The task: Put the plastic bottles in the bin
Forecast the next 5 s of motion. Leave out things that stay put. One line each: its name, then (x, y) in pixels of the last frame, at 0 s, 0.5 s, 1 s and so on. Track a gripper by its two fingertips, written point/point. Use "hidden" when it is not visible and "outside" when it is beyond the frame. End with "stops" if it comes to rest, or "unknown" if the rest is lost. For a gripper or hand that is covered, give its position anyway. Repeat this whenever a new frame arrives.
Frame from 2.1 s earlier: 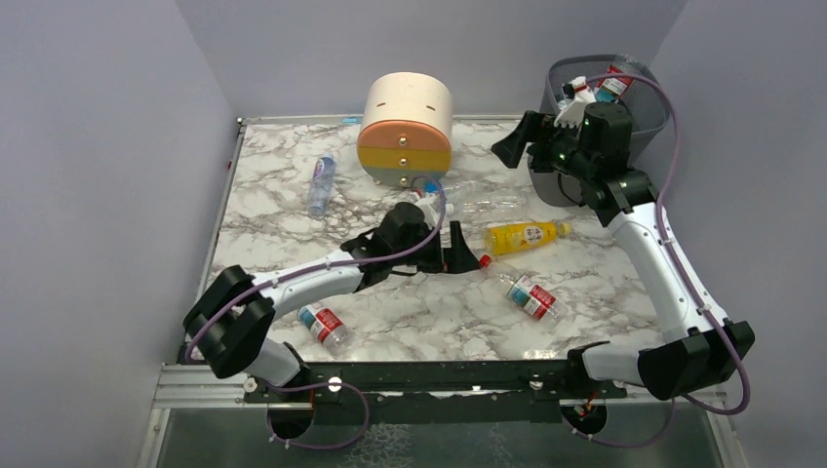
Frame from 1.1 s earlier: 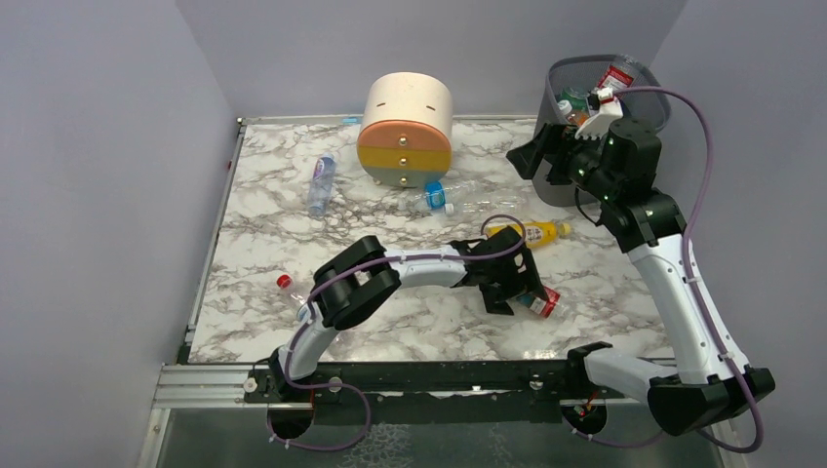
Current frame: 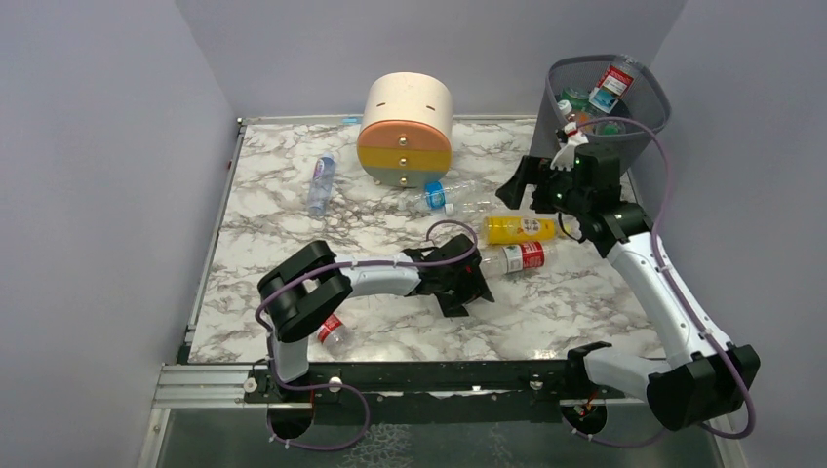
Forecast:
clear bottle with red cap and red label: (508, 260) (506, 261) (505, 262) (505, 263) (506, 264) (511, 266) (519, 267) (532, 206) (552, 114) (600, 63) (614, 77)
left gripper: (492, 300)/(465, 315) (459, 263)/(463, 295) (433, 236)/(459, 278) (423, 232)/(454, 272) (419, 230)/(451, 270) (415, 228)/(449, 268) (413, 226)/(448, 266) (414, 226)/(449, 267) (416, 226)/(449, 267) (409, 225)/(444, 265) (402, 225)/(438, 264)
right gripper: (498, 193)/(514, 209) (503, 217)/(527, 239) (505, 237)/(535, 264) (502, 248)/(533, 277) (501, 250)/(531, 279) (502, 250)/(530, 279) (509, 254)/(533, 278) (522, 192)/(541, 213) (540, 99)/(554, 122) (577, 49)/(591, 75) (589, 48)/(602, 84)

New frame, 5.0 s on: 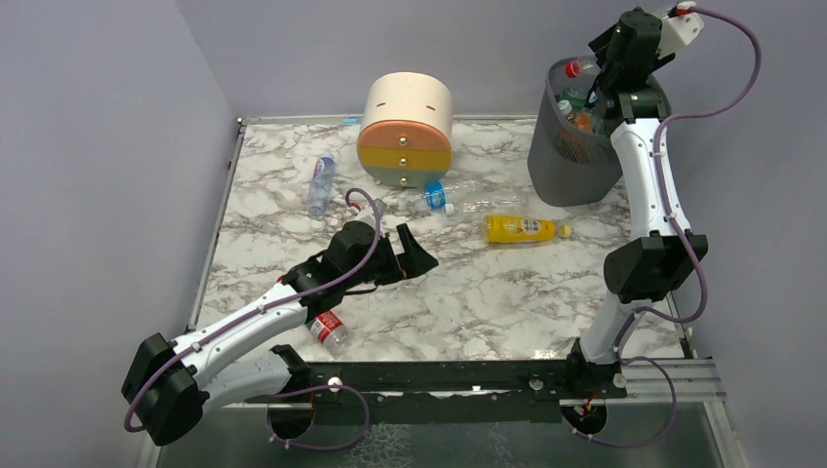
clear bottle with red cap and red label: (615, 74) (613, 85) (614, 91) (617, 96) stops
yellow bottle: (526, 230) (526, 230) (526, 230) (526, 230) (526, 230) (524, 231) (520, 232) (515, 234) (494, 229) (465, 226) (457, 232)
left gripper: (402, 225)/(438, 264) (399, 222)/(436, 260) (397, 219)/(433, 255) (420, 202)/(449, 239) (485, 193)/(490, 231) (526, 211)/(509, 246) (527, 229)/(503, 261) (515, 244)/(491, 274) (467, 238)/(481, 256) (435, 246)/(454, 271) (428, 253)/(448, 277)
right gripper: (591, 47)/(603, 81) (582, 55)/(598, 89) (577, 62)/(595, 92) (571, 77)/(592, 101) (562, 111)/(580, 136) (559, 129)/(575, 156) (553, 140)/(570, 165) (546, 151)/(562, 172) (534, 179)/(556, 198) (504, 209)/(528, 227) (490, 209)/(502, 230)

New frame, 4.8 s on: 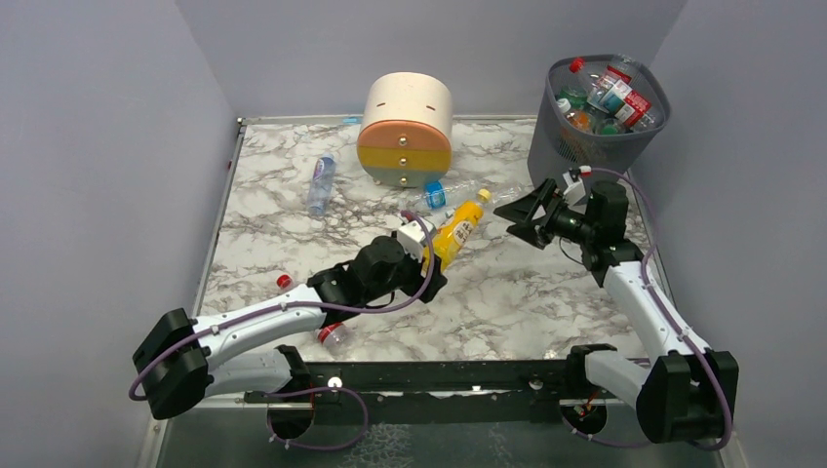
yellow bottle: (455, 233) (461, 230) (479, 185) (500, 132) (562, 77) (586, 70) (593, 75) (591, 85) (588, 95) stops
left gripper: (425, 255)/(446, 278) (432, 251)/(452, 275) (435, 235)/(457, 260) (437, 216)/(461, 242) (429, 212)/(451, 241) (427, 213)/(448, 243) (427, 214)/(448, 245) (429, 215)/(450, 248) (431, 216)/(452, 250) (444, 212)/(459, 248) (481, 205)/(475, 243)
right gripper: (494, 211)/(508, 231) (483, 207)/(494, 229) (492, 162)/(507, 185) (507, 110)/(526, 135) (565, 58)/(577, 89) (577, 58)/(593, 83) (574, 69)/(597, 90) (568, 86)/(596, 104) (561, 104)/(595, 117) (566, 91)/(593, 109) (569, 100)/(593, 124)

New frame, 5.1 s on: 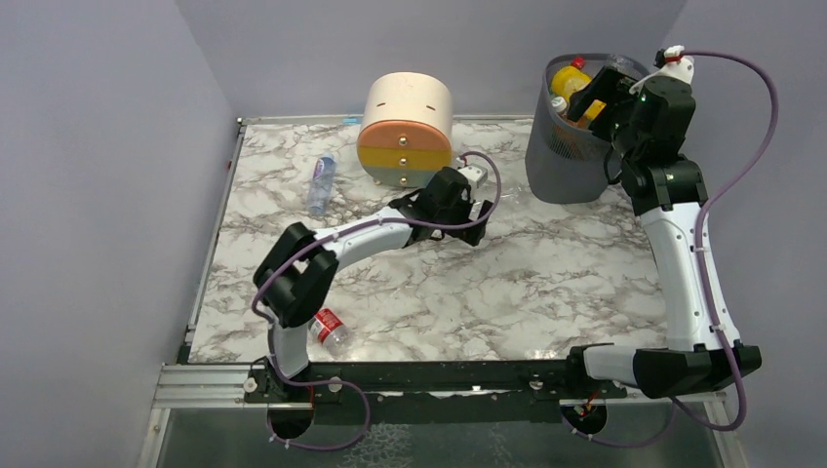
clear unlabelled bottle: (487, 204) (487, 204) (487, 204) (486, 205) (481, 212) (467, 222) (468, 216) (472, 218) (480, 221) (492, 207) (539, 133)
left gripper: (490, 203)/(478, 242) (504, 200)/(485, 235) (508, 197)/(487, 231) (513, 191)/(490, 223) (495, 207)/(478, 237) (472, 218)/(464, 251) (447, 222)/(463, 250) (451, 223)/(467, 251) (458, 223)/(477, 252) (467, 211)/(488, 242) (459, 192)/(483, 225)
right gripper: (570, 103)/(593, 129) (554, 123)/(572, 149) (549, 133)/(568, 157) (545, 143)/(560, 165) (538, 157)/(555, 178) (523, 182)/(544, 200) (498, 191)/(525, 208) (490, 194)/(514, 212) (486, 198)/(509, 214) (494, 184)/(513, 199) (549, 110)/(563, 129)

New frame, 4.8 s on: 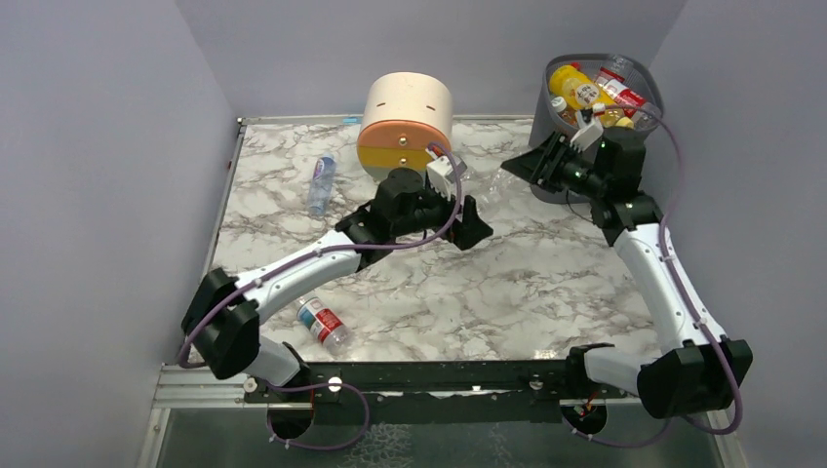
clear unlabelled bottle: (499, 187) (587, 69) (650, 61) (647, 75) (643, 89) (640, 91) (634, 91) (631, 87) stops
left gripper: (470, 198)/(492, 231) (446, 186)/(473, 218) (439, 184)/(465, 217) (442, 185)/(467, 219) (445, 187)/(469, 222) (448, 187)/(471, 223) (449, 187)/(473, 225) (450, 187)/(473, 225) (450, 185)/(464, 220) (451, 185)/(448, 221) (455, 193)/(441, 227)
right gripper: (501, 164)/(519, 178) (606, 45)/(614, 70) (656, 48)/(673, 70) (647, 63)/(664, 85) (637, 77)/(655, 101) (633, 78)/(651, 104) (611, 86)/(633, 103) (608, 82)/(632, 96) (600, 92)/(619, 111) (565, 136)/(583, 159) (537, 174)/(561, 196)

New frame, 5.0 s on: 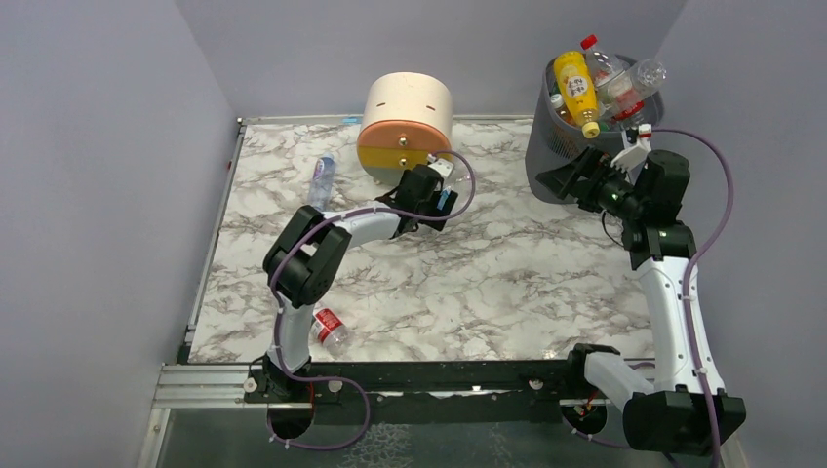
clear unlabelled bottle: (633, 81) (636, 105) (638, 115) (638, 116) (638, 116) (638, 116) (638, 116) (637, 116) (632, 115) (627, 118) (618, 125)
clear bottle with blue label: (447, 193) (446, 204) (473, 209) (491, 217) (493, 193) (521, 135) (620, 43) (671, 35) (666, 55) (646, 72) (635, 83)
left gripper: (455, 194)/(441, 228) (443, 204)/(434, 237) (446, 213)/(457, 243) (460, 222)/(475, 252) (461, 211)/(480, 244) (437, 189)/(468, 220) (410, 184)/(447, 210) (416, 191)/(448, 220) (420, 191)/(452, 221) stops
right gripper: (536, 176)/(561, 198) (534, 180)/(560, 200) (521, 181)/(548, 199) (486, 185)/(513, 202) (490, 165)/(517, 181) (525, 106)/(549, 129) (643, 17)/(653, 48) (681, 25)/(692, 51) (667, 41)/(680, 67) (641, 54)/(654, 81) (621, 66)/(639, 89)

